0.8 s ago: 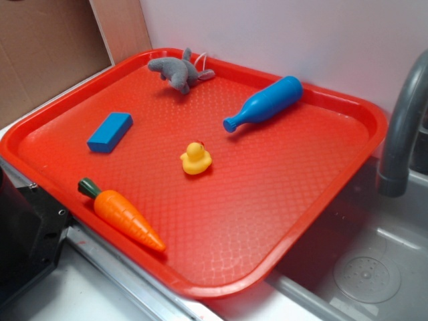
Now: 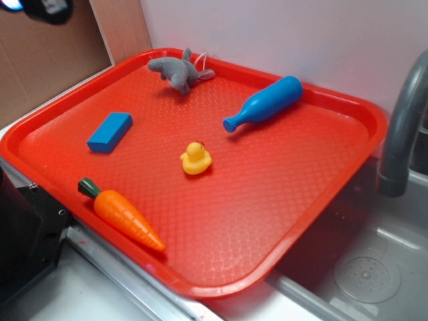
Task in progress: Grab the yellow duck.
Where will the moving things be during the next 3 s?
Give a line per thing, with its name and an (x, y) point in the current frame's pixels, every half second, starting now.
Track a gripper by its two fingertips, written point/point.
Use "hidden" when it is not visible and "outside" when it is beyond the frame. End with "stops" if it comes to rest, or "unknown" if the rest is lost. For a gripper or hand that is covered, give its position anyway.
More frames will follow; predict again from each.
yellow rubber duck: (196, 159) (196, 159) (196, 159) (196, 159) (199, 157) (192, 151) (189, 148)
robot's right gripper: (31, 12)/(70, 19) (109, 65)/(158, 71) (156, 112)/(208, 122) (165, 129)/(216, 137) (188, 162)/(232, 175) (197, 167)/(227, 175) (172, 108)/(195, 122)

